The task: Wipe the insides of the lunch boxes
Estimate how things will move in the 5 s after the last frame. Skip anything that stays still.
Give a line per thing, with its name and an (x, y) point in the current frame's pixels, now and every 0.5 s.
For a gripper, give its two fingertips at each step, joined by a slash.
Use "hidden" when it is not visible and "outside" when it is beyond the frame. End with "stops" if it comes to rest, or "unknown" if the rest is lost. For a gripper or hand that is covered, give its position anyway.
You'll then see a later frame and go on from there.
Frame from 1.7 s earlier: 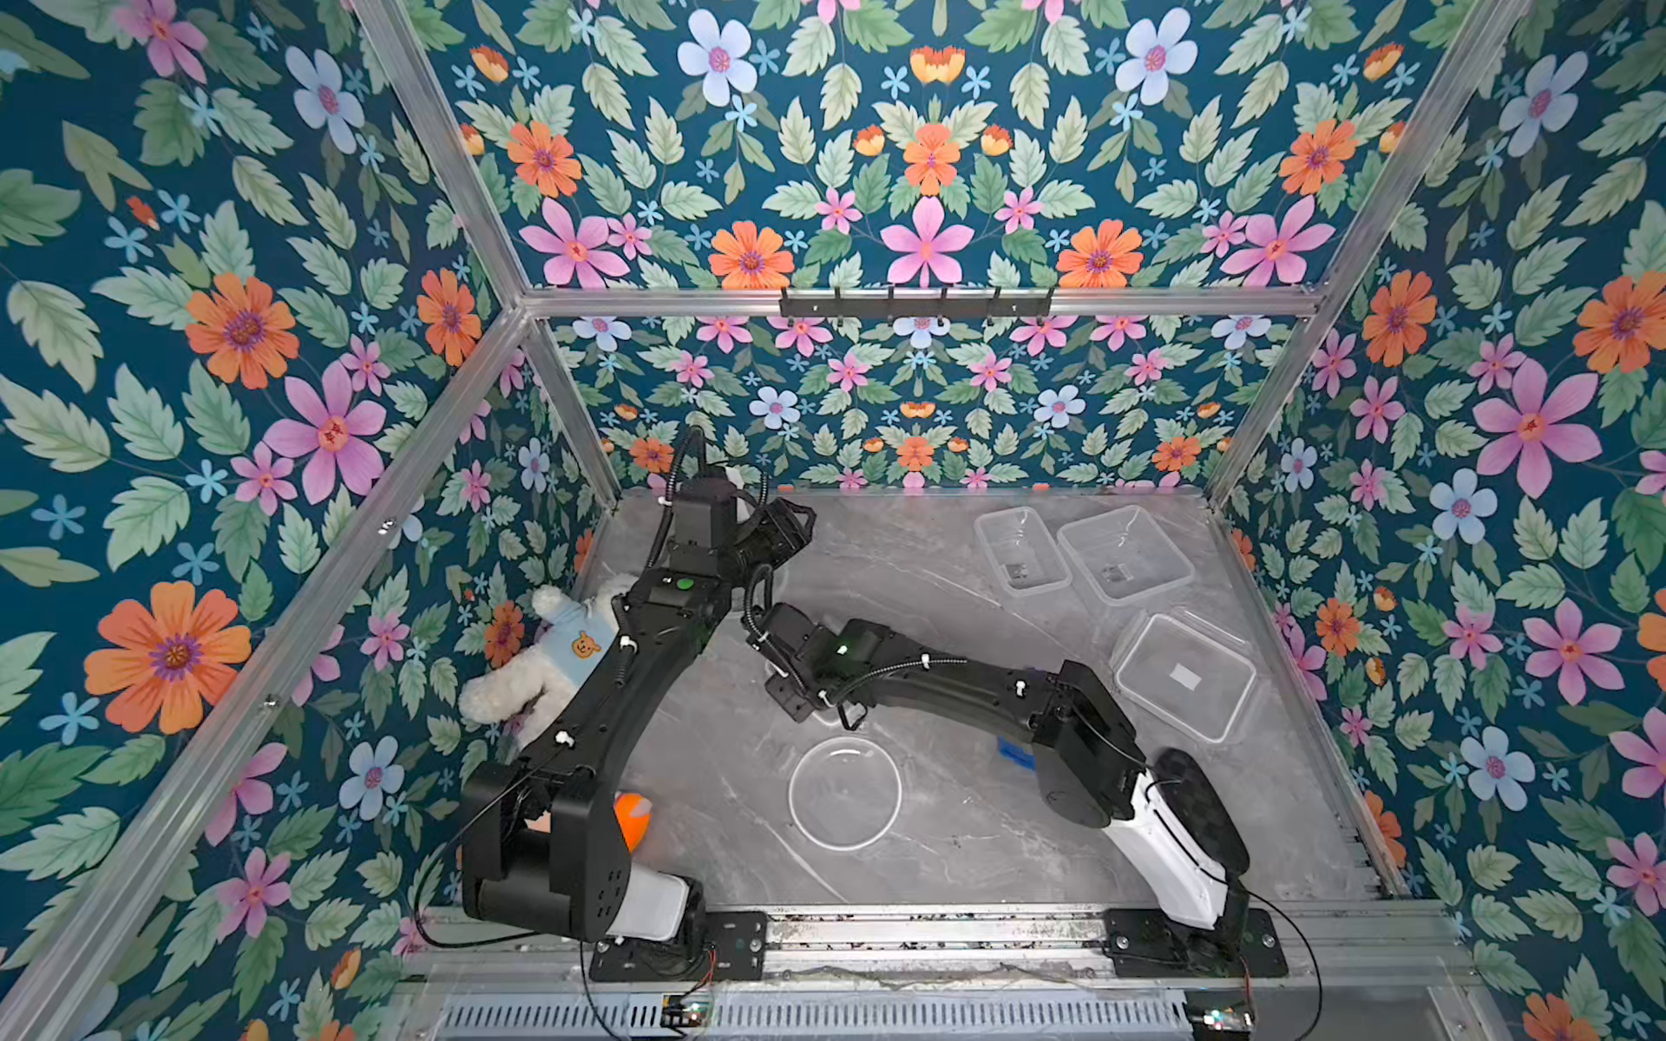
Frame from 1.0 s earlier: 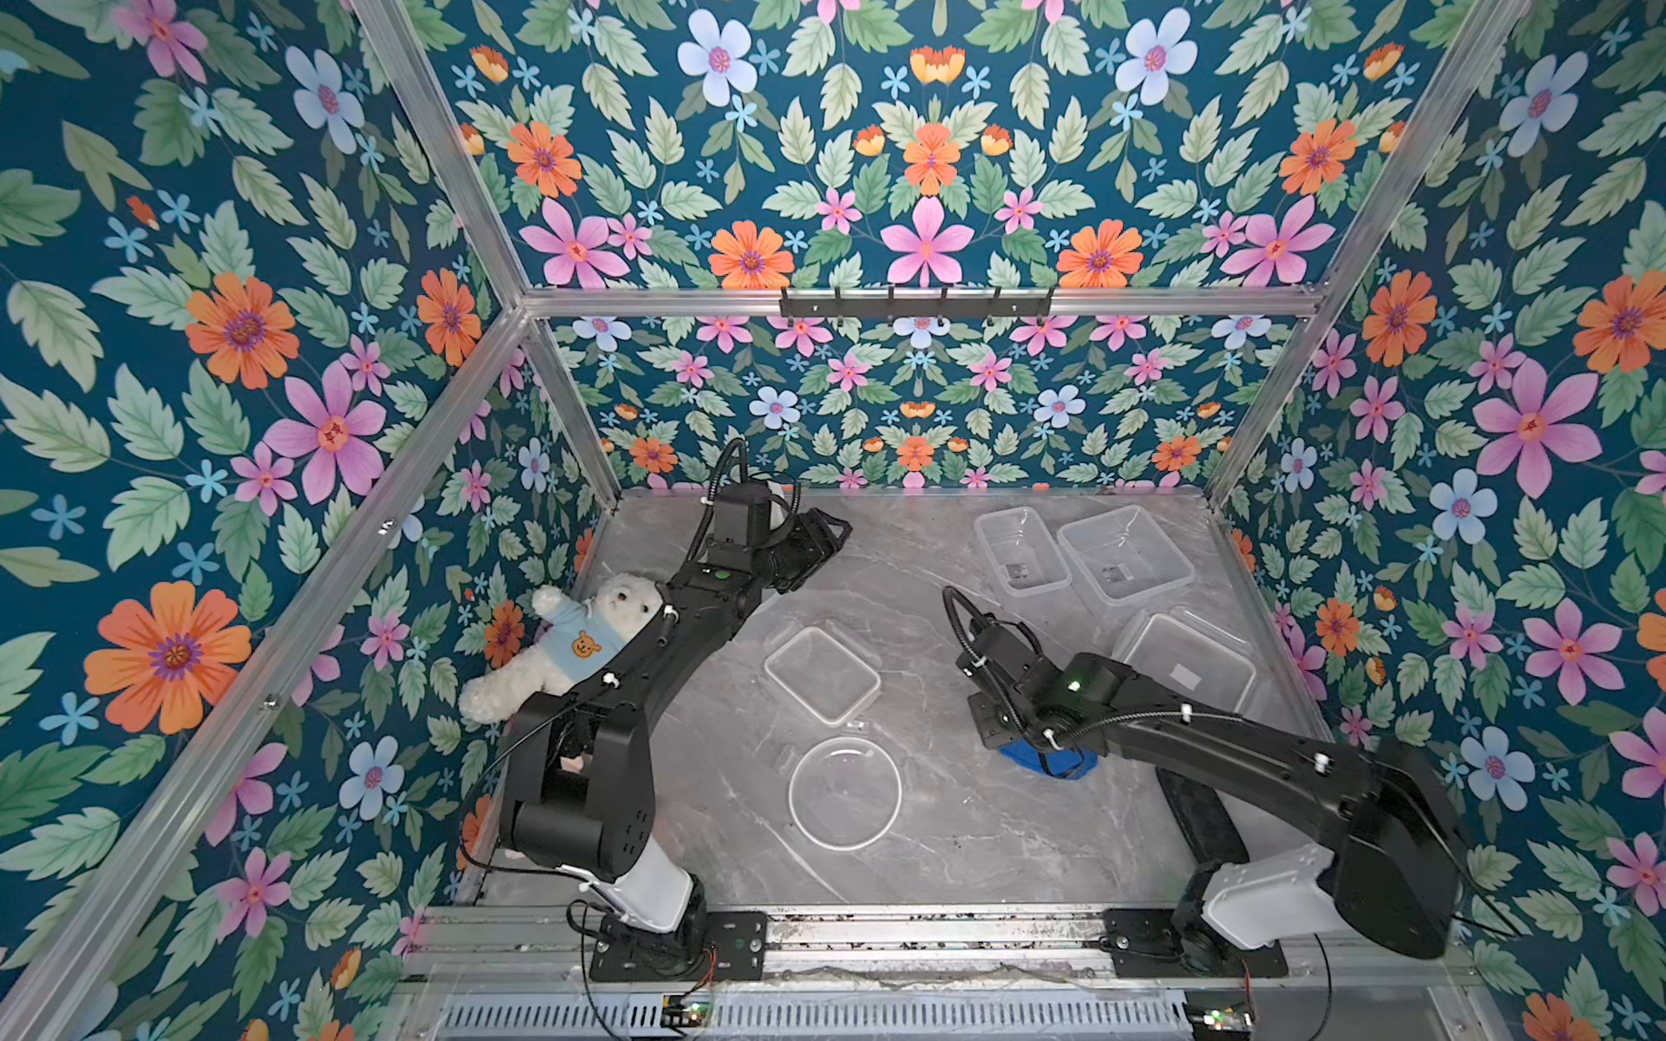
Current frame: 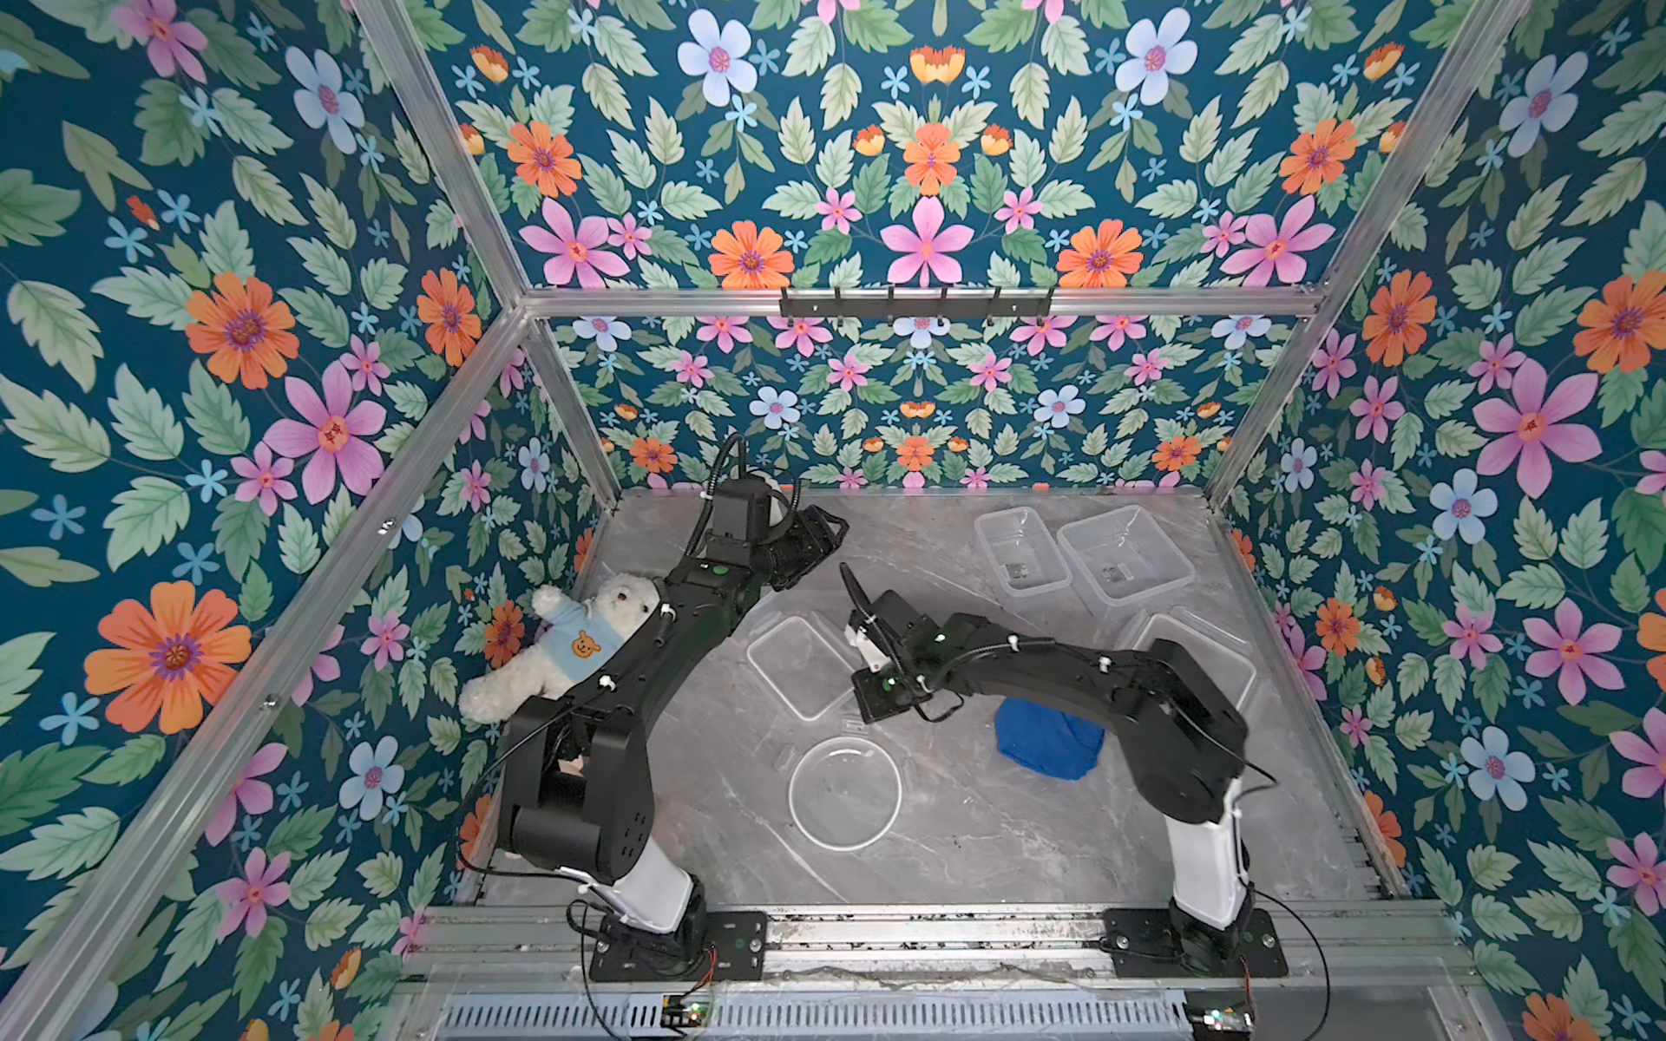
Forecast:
blue cloth: (1046, 737) (1043, 730) (1042, 702) (1043, 641) (1060, 626) (1078, 643) (1068, 627) (1012, 615) (956, 636) (949, 649) (949, 653)
small clear rectangular lunch box: (1020, 552) (1020, 552) (1020, 552) (1020, 552) (1022, 552) (1009, 555) (983, 580) (960, 619) (950, 641) stops
robot's left gripper: (817, 549)/(846, 524) (890, 553)/(923, 534) (934, 557)/(968, 541) (958, 562)/(991, 548) (971, 566)/(1001, 555) (967, 566)/(978, 563) (958, 568)/(961, 568) (907, 639)/(911, 639) (901, 639)/(934, 635) (883, 641)/(914, 633) (888, 637)/(915, 626)
robot's right gripper: (861, 706)/(862, 706) (1030, 739)/(1088, 736) (1029, 744)/(1076, 750) (1040, 681)/(1045, 682) (1064, 645)/(1069, 646) (1087, 663)/(1092, 664) (1089, 670)/(1093, 672) (1006, 618)/(1010, 619) (954, 656)/(958, 656) (948, 672)/(977, 672) (954, 656)/(998, 654)

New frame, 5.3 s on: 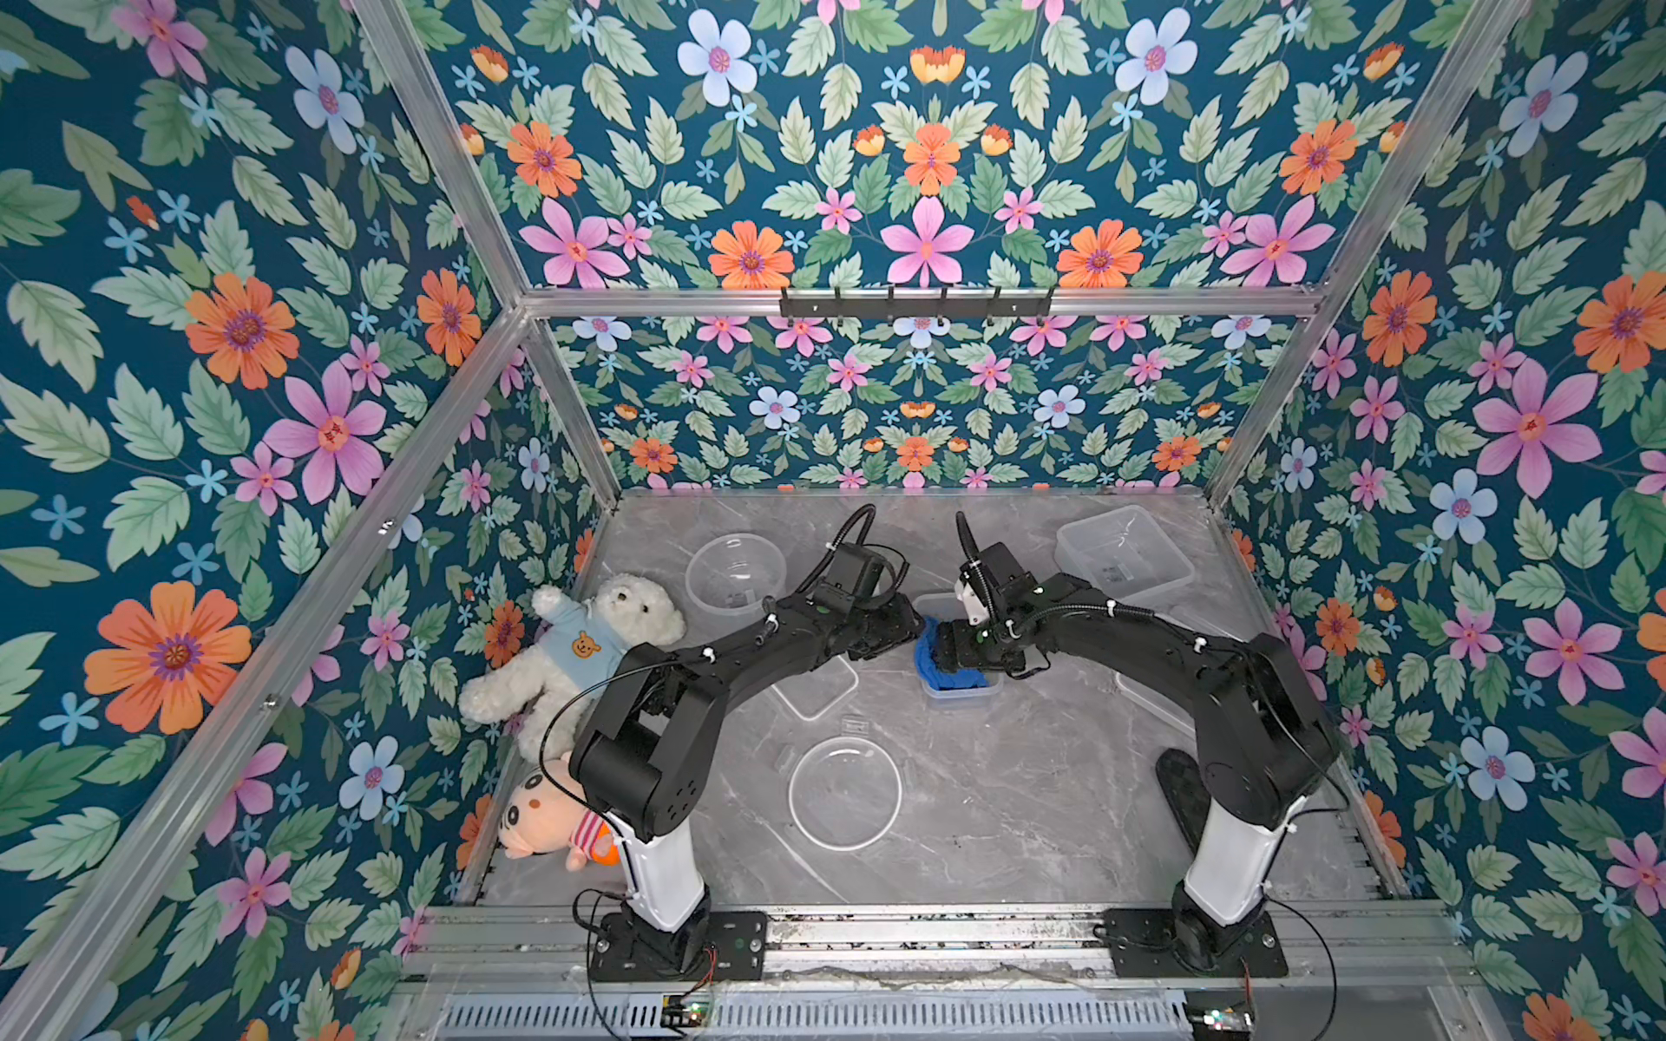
blue cloth: (947, 656) (952, 661) (958, 642) (958, 643) (967, 667) (972, 678) (980, 669) (974, 660) (995, 670) (991, 650) (988, 641)
small clear rectangular lunch box: (955, 648) (955, 650) (965, 638) (971, 640) (980, 656) (984, 668) (984, 663) (989, 660) stops
robot's left gripper: (898, 635)/(923, 624) (912, 641)/(934, 629) (914, 639)/(927, 631) (913, 638)/(928, 631) (926, 632)/(940, 625) (939, 625)/(952, 619) (943, 637)/(950, 634) stops
robot's right gripper: (934, 663)/(978, 663) (951, 665)/(952, 665) (964, 631)/(966, 631) (948, 635)/(950, 635) (968, 667)/(969, 667) (963, 671)/(965, 671) (989, 653)/(990, 653) (964, 649)/(966, 649) (1017, 689)/(1019, 689) (995, 633)/(997, 633) (977, 613)/(979, 613)

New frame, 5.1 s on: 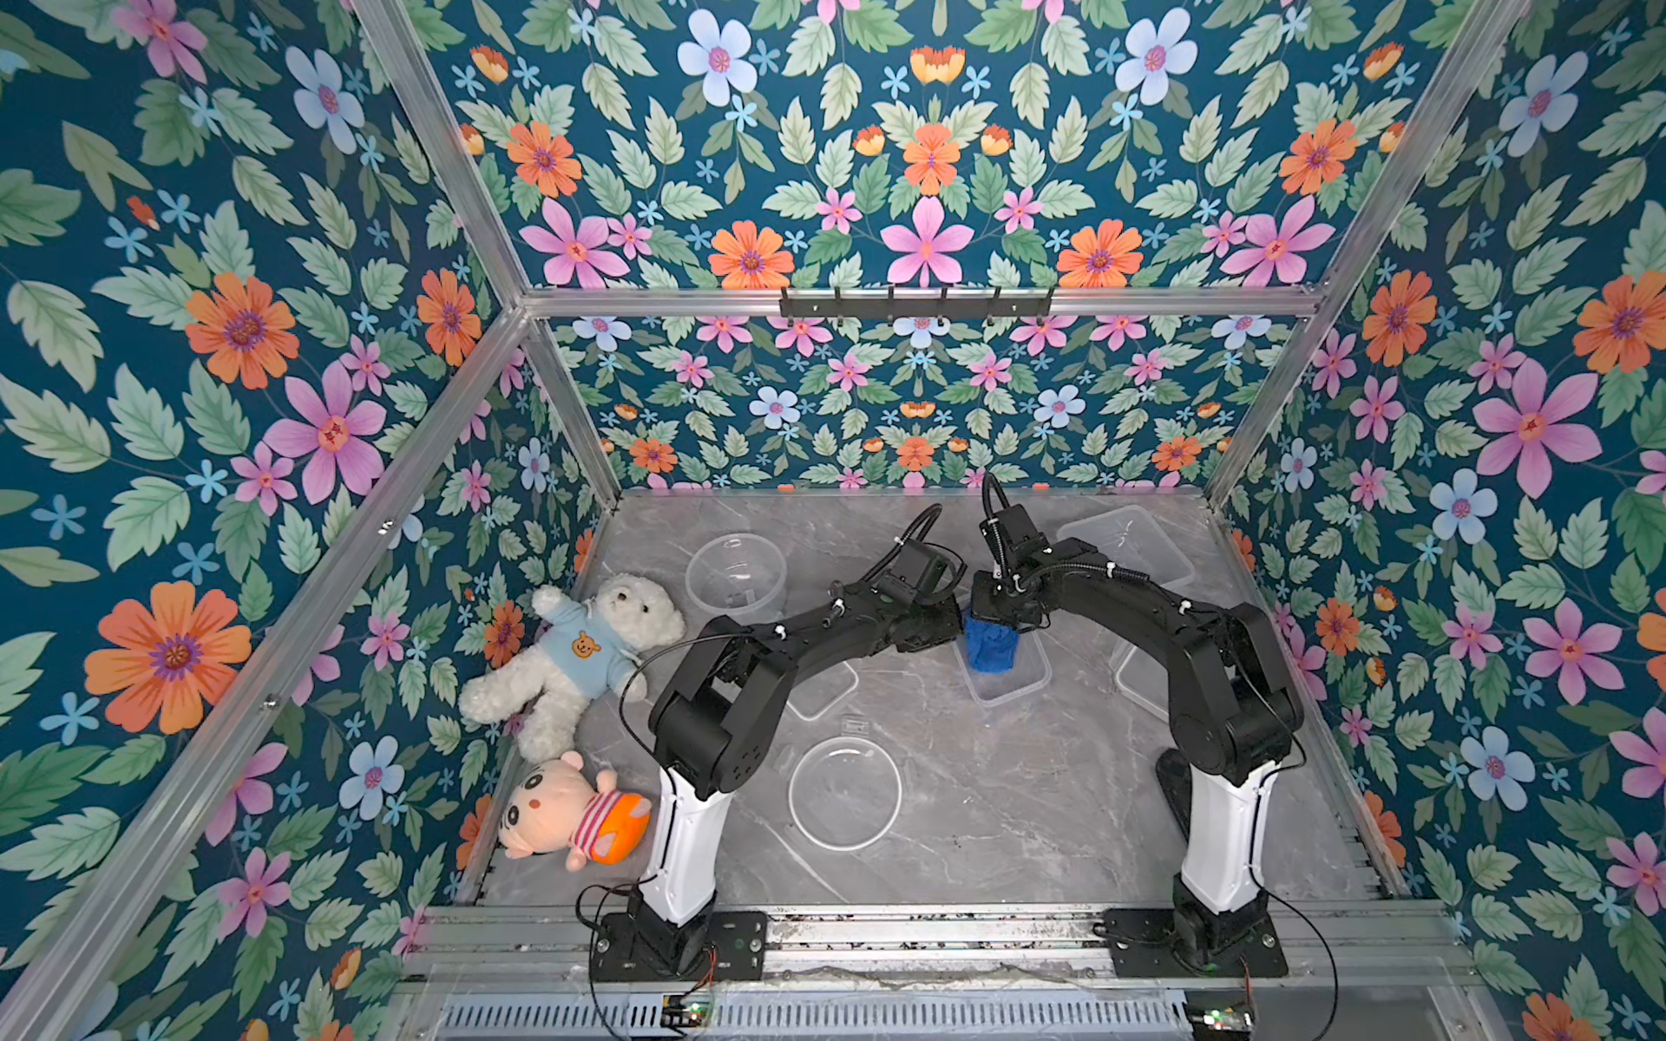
blue cloth: (989, 640) (983, 638) (988, 656) (983, 684) (986, 690) (1003, 667) (989, 659) (994, 596) (1001, 601) (1020, 621) (1039, 623)
robot's right gripper: (987, 610)/(988, 610) (974, 612)/(975, 612) (995, 622)/(997, 622) (976, 699)/(978, 699) (967, 688)/(968, 688) (1033, 673)/(1034, 673) (991, 620)/(993, 620) (1005, 590)/(1006, 590) (978, 609)/(980, 609) (1046, 635)/(1047, 635) (1057, 611)/(1059, 611)

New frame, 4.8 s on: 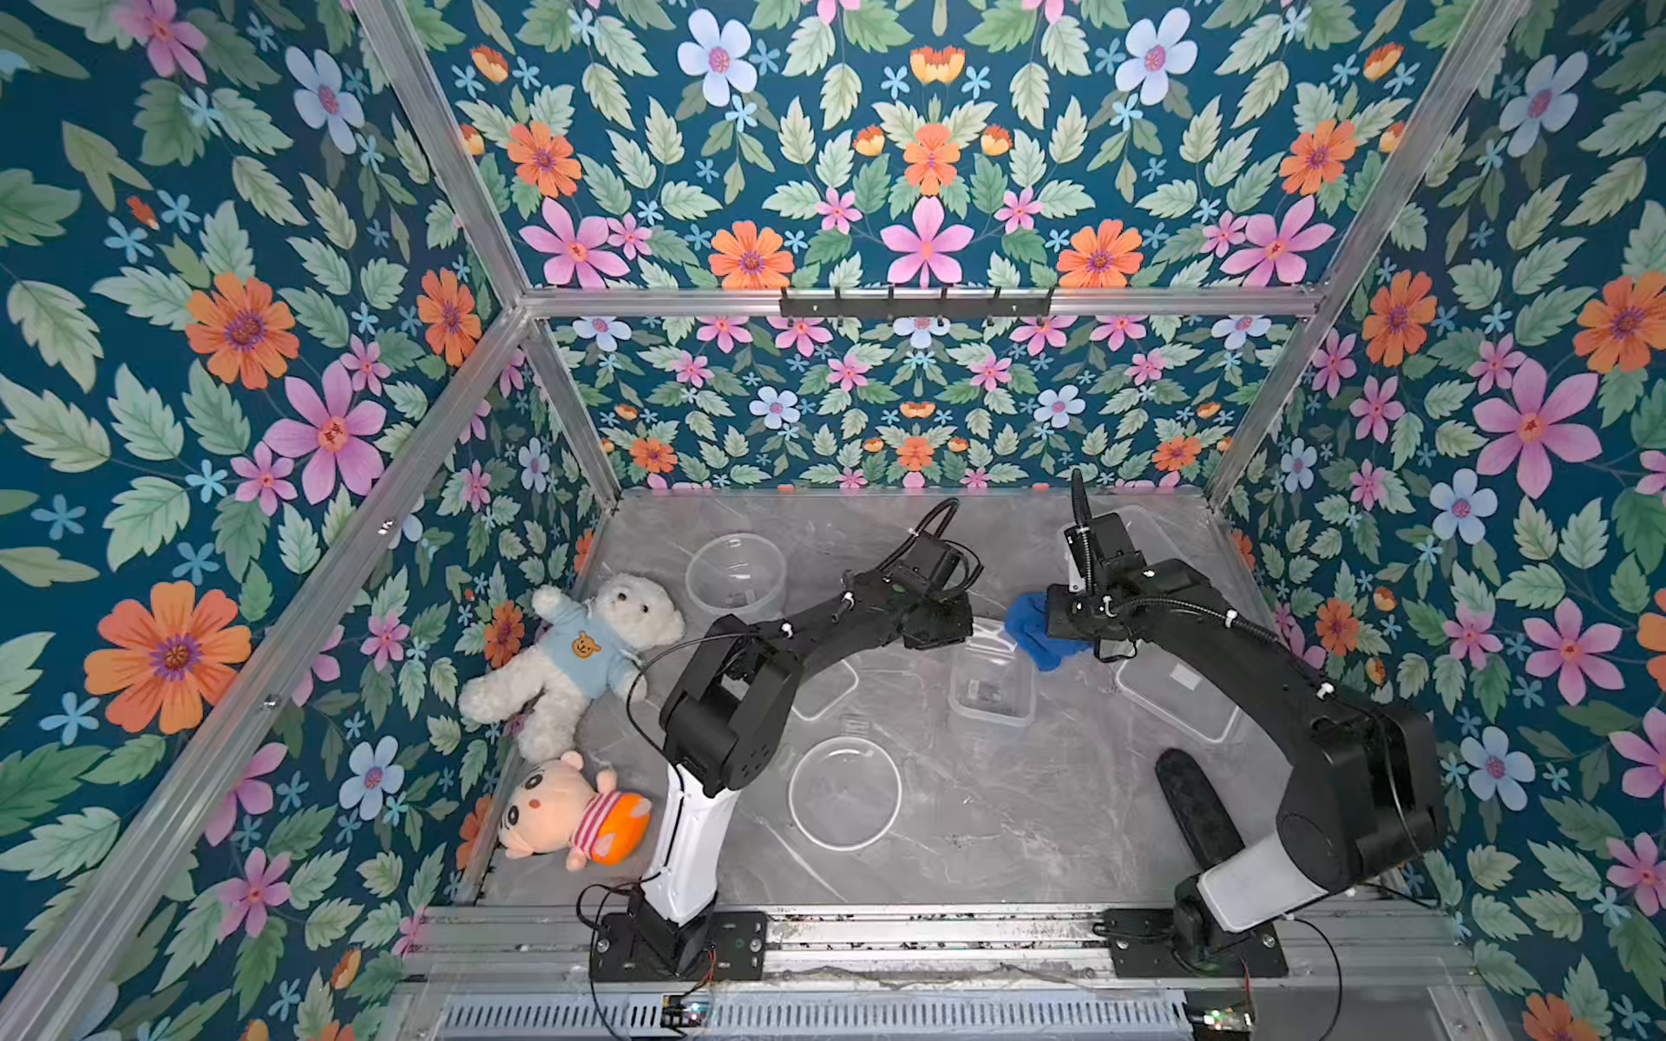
blue cloth: (1044, 627) (1031, 617) (1044, 695) (997, 690) (987, 682) (992, 664) (998, 668) (1008, 660) (983, 656) stops
robot's right gripper: (1057, 622)/(1058, 623) (1044, 608)/(1046, 608) (1056, 699)/(1058, 699) (977, 682)/(979, 681) (973, 681)/(975, 681) (971, 629)/(972, 629) (978, 691)/(979, 691) (1032, 652)/(1034, 651) (970, 628)/(972, 628) (991, 697)/(992, 697) (1006, 624)/(1008, 623)

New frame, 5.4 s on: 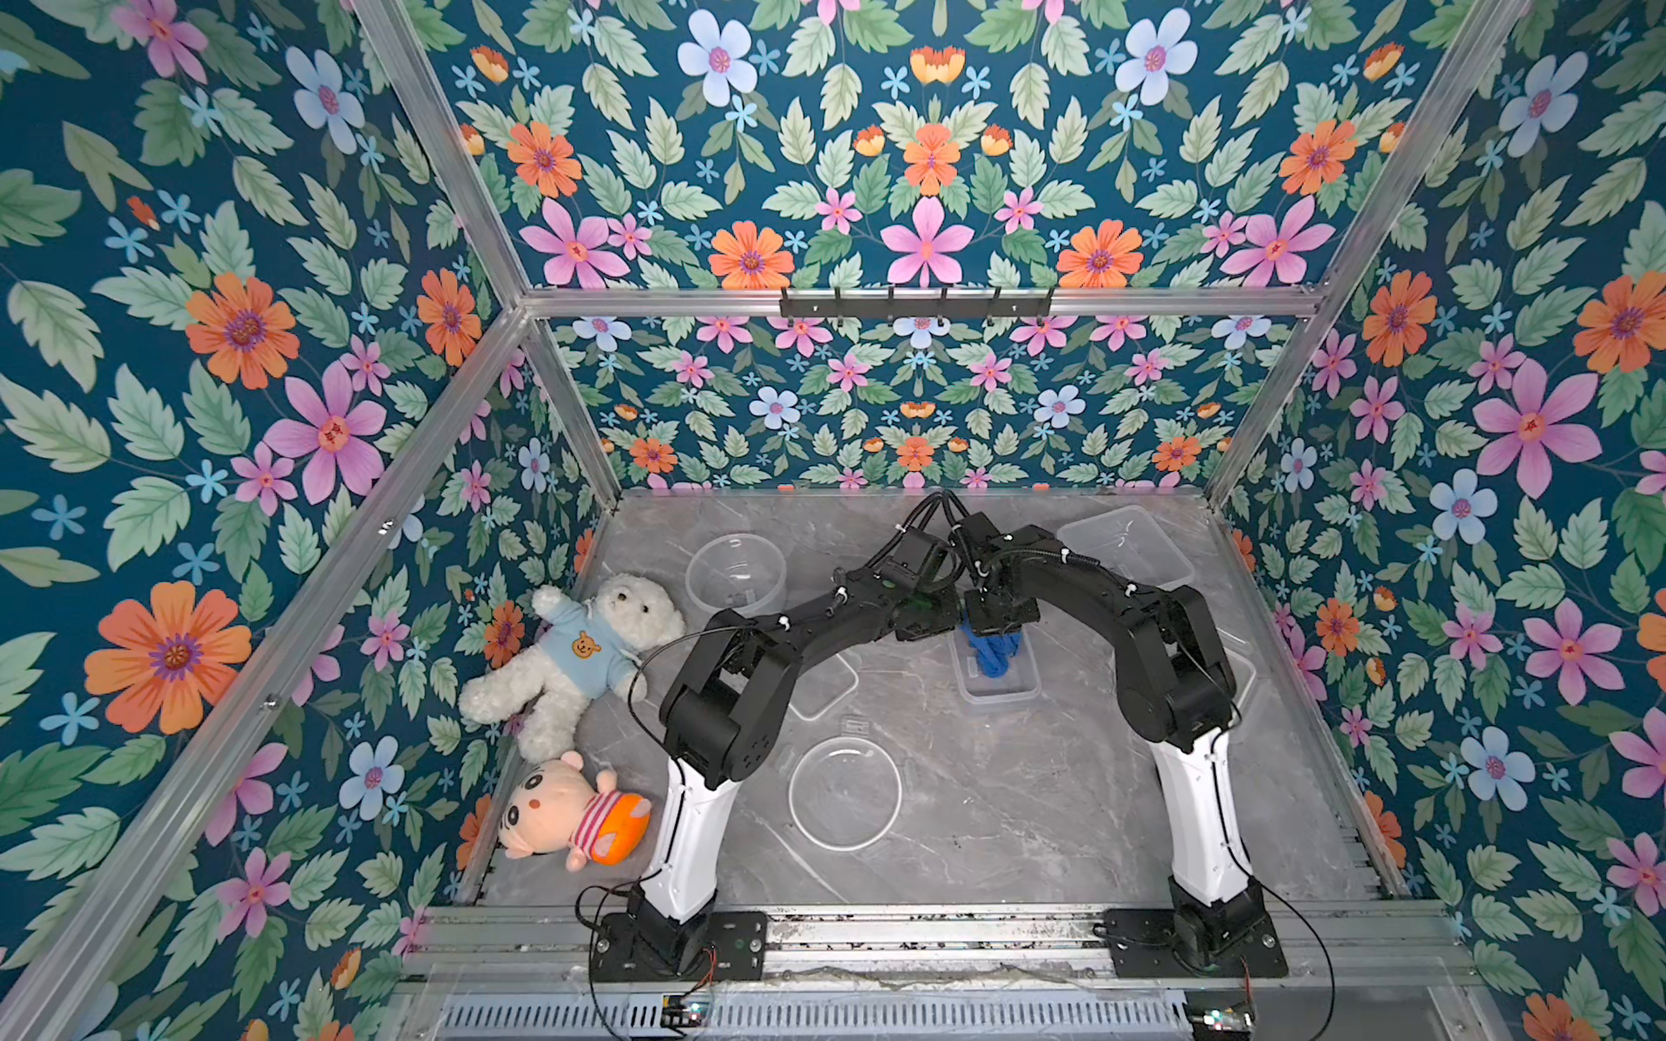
blue cloth: (989, 643) (982, 637) (994, 656) (1016, 731) (1013, 765) (1019, 770) (1026, 776) (1015, 757) (1005, 739) stops
small clear rectangular lunch box: (994, 653) (981, 633) (948, 608) (916, 596) stops
robot's left gripper: (949, 620)/(956, 618) (947, 613)/(954, 611) (894, 580)/(900, 577) (867, 563)/(894, 550) (916, 596)/(938, 588) (1010, 719)/(1019, 716) (1022, 775)/(1030, 774) (1021, 789)/(1034, 786) (958, 561)/(1017, 554) (714, 578)/(783, 583) (634, 653)/(697, 634)
robot's right gripper: (1002, 631)/(1004, 631) (994, 681)/(996, 681) (1017, 632)/(1018, 632) (1001, 770)/(1049, 762) (1007, 769)/(1064, 760) (1020, 788)/(1080, 783) (1026, 792)/(1088, 788) (1075, 711)/(1144, 721) (1079, 652)/(1150, 657) (1105, 646)/(1174, 649) (1135, 649)/(1201, 662)

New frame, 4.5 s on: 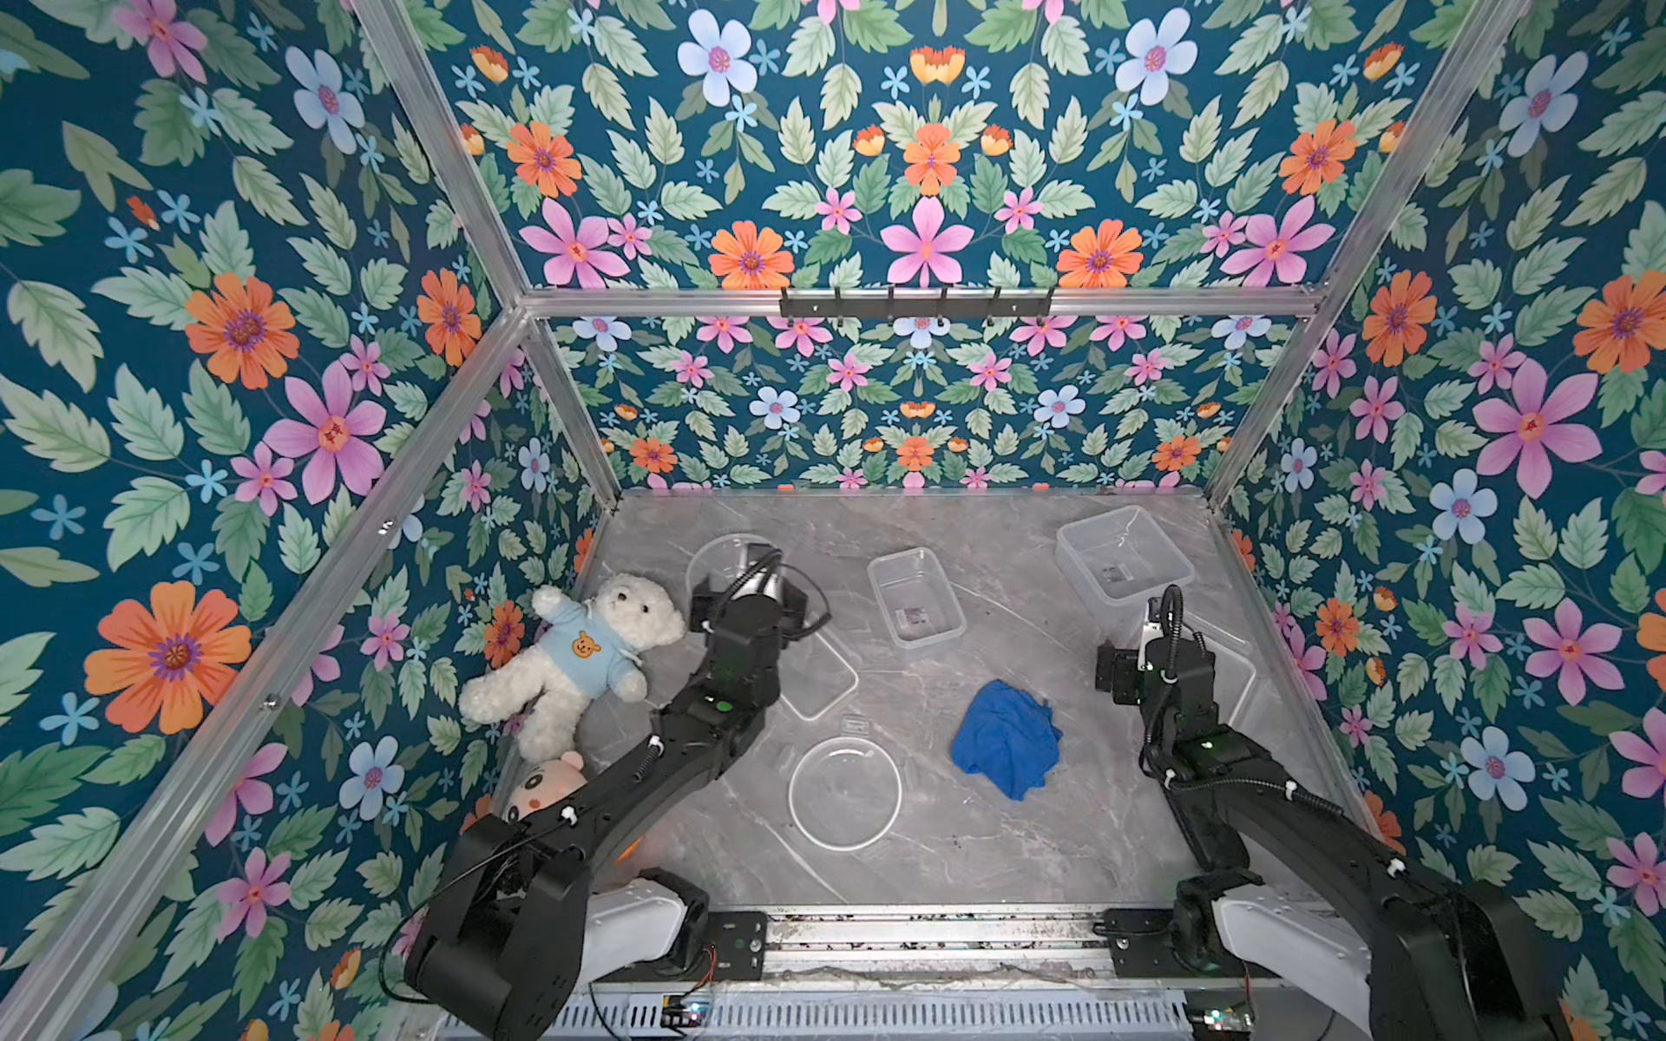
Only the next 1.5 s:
robot's left gripper: (714, 578)/(783, 583) (634, 653)/(697, 634) stops

